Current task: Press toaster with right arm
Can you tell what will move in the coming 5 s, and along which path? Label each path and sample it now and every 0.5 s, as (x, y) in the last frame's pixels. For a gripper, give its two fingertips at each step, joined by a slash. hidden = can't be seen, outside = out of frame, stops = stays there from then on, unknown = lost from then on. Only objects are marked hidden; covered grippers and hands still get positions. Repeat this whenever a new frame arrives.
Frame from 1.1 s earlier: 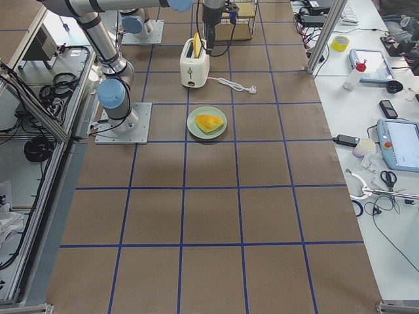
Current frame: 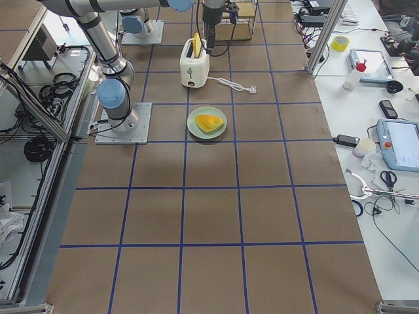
black robot gripper: (209, 54)/(209, 53) (206, 55)/(206, 54) (203, 55)/(203, 54) (198, 59)/(198, 57) (192, 66)/(192, 64) (190, 70)/(190, 69) (190, 71)/(190, 70) (189, 72)/(190, 71) (189, 73)/(190, 72) (190, 76)/(190, 74) (190, 78)/(191, 77)

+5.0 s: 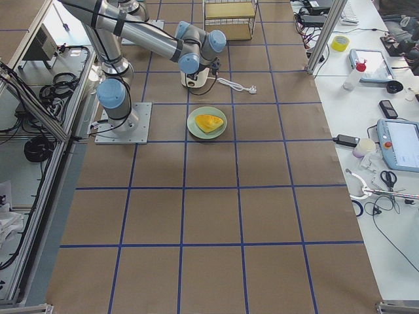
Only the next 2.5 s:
black robot gripper: (190, 78)/(191, 77) (193, 76)/(194, 75) (196, 74)/(197, 73) (200, 71)/(200, 70) (204, 61)/(205, 60) (207, 56)/(207, 54)

